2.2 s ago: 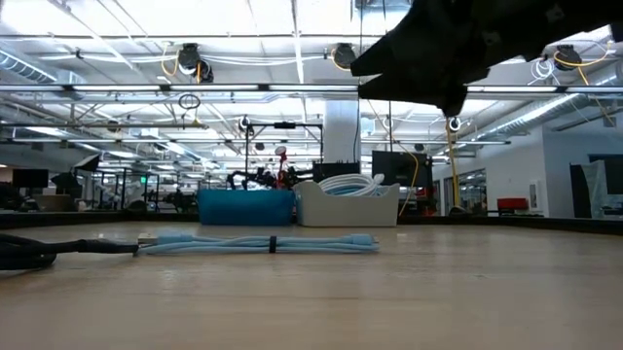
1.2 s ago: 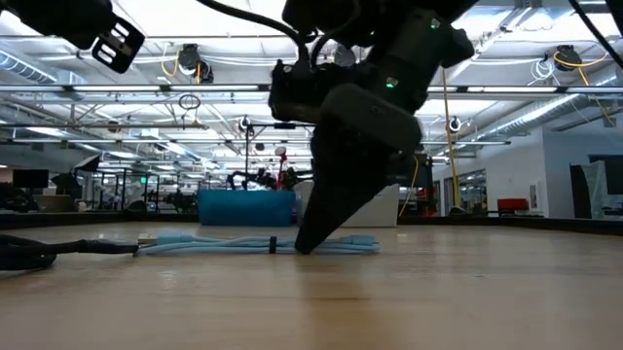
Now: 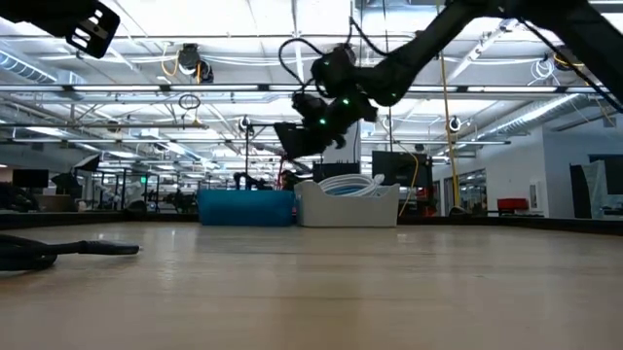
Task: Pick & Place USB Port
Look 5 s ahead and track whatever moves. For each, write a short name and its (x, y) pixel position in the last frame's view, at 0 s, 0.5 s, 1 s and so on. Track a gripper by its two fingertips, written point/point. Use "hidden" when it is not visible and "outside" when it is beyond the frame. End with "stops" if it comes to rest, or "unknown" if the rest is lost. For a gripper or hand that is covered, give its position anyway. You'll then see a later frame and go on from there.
robot's left gripper: (92, 8)/(87, 4) (92, 12)/(87, 9) (84, 9)/(79, 5) (85, 23)/(81, 20) (113, 4)/(110, 1) outside outside (107, 5)/(104, 3) (102, 9)/(99, 7) stops
robot's right gripper: (286, 148)/(286, 148) (258, 181)/(258, 181) (260, 187)/(263, 184) (226, 109)/(240, 107) (143, 69)/(173, 90) (43, 120)/(96, 148) (118, 144)/(135, 149) (95, 262)/(111, 247) (27, 162)/(55, 159) (15, 206)/(45, 206) (50, 247)/(60, 246)

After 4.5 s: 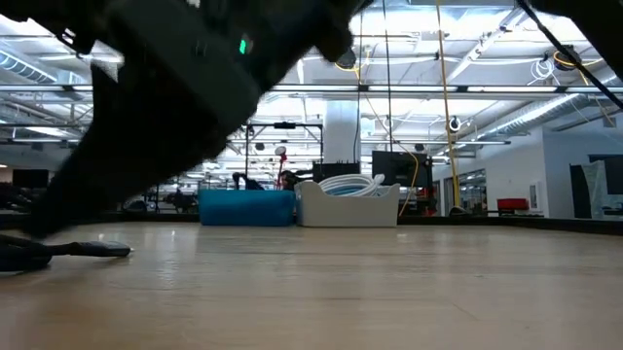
black coiled cable: (35, 253) (48, 251) (123, 246) (202, 201) (278, 146) (312, 108) (300, 138) (313, 233) stops
robot's left gripper: (102, 9)/(99, 6) (100, 8)/(96, 5) (98, 8)/(95, 5) (130, 25)/(129, 23) (166, 47)/(165, 39) (243, 73)/(236, 38) (265, 87)/(256, 52) (246, 121)/(239, 85) (241, 154)/(236, 129) (231, 177)/(233, 161) (255, 209)/(264, 192)
robot's right gripper: (15, 206)/(45, 206) (50, 247)/(60, 246) (185, 287)/(185, 287) (308, 113)/(308, 113) (335, 95)/(335, 95) (345, 77)/(345, 77) (318, 68)/(317, 68) (325, 74)/(325, 73) (331, 81)/(331, 81) (442, 156)/(442, 155) (561, 182)/(564, 177)

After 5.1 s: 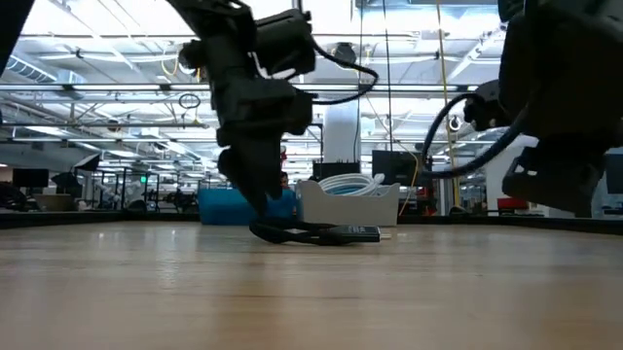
black coiled cable: (313, 233) (294, 227) (267, 157) (233, 3) (248, 12) (216, 18) hidden hidden hidden hidden hidden
robot's left gripper: (262, 211)/(273, 197) (258, 240)/(266, 241) (275, 136)/(275, 136) outside (239, 12)/(239, 11) (195, 18)/(196, 18) (185, 8)/(186, 7) outside outside outside outside
robot's right gripper: (550, 186)/(553, 181) (504, 200)/(507, 196) (492, 202)/(496, 199) (377, 120)/(381, 120) (289, 83)/(294, 85) (211, 12)/(215, 15) (245, 20)/(249, 22) outside outside outside outside

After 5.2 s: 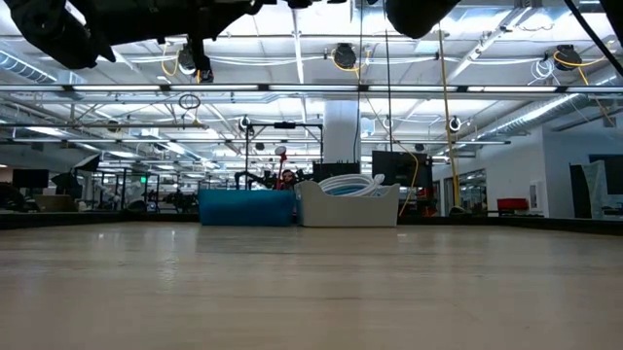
black coiled cable: hidden (261, 2) hidden hidden hidden (248, 21) (238, 16) (243, 6) (302, 29) (368, 97) (352, 160)
robot's left gripper: outside (248, 12)/(246, 3) (198, 4)/outside (224, 5)/outside (227, 4)/outside outside (221, 3)/outside outside (264, 21)/(263, 20) (345, 99)/(345, 98) (334, 156)/(335, 155)
robot's right gripper: outside outside outside outside outside (258, 1)/(260, 2) outside outside outside outside outside

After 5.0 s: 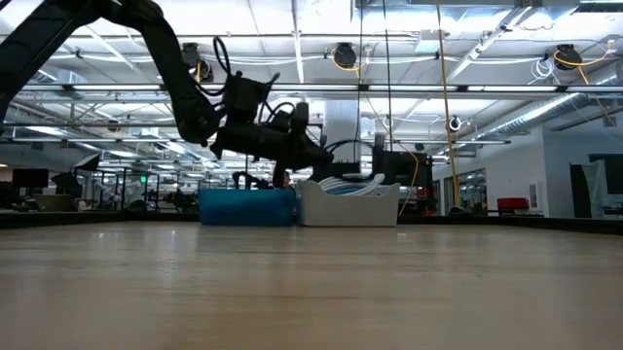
black coiled cable: (352, 160) (347, 171) (350, 177) (341, 179) (339, 181) (338, 180) (339, 183) (339, 183) (341, 183) (350, 184) (350, 184)
robot's left gripper: (334, 156)/(335, 155) (330, 166)/(331, 165) (332, 173)/(333, 172) (321, 180)/(322, 180) (318, 185)/(319, 184) (318, 187)/(328, 182) (305, 169)/(321, 164) (291, 128)/(298, 122) (336, 206)/(336, 206) (337, 220)/(337, 220) (300, 40)/(300, 40)

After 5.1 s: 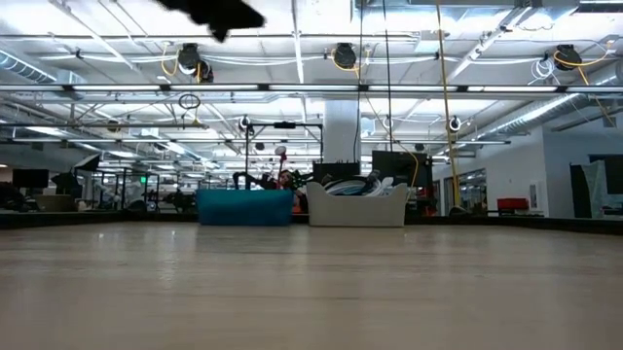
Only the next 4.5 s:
robot's left gripper: (268, 23)/(268, 23) (181, 55)/(181, 55) (171, 102)/(171, 102) (166, 157)/(166, 157) (169, 164)/(169, 164) (173, 157)/(173, 157) (173, 157)/(173, 157) (173, 157)/(173, 157) (179, 110)/(179, 110) (168, 102)/(168, 102)
robot's right gripper: outside outside (413, 95)/(413, 95) (465, 128)/(465, 128) (475, 188)/(475, 188) (492, 205)/(492, 205) (493, 191)/(493, 191) (484, 153)/(484, 153) (485, 128)/(485, 128) (485, 129)/(485, 129)

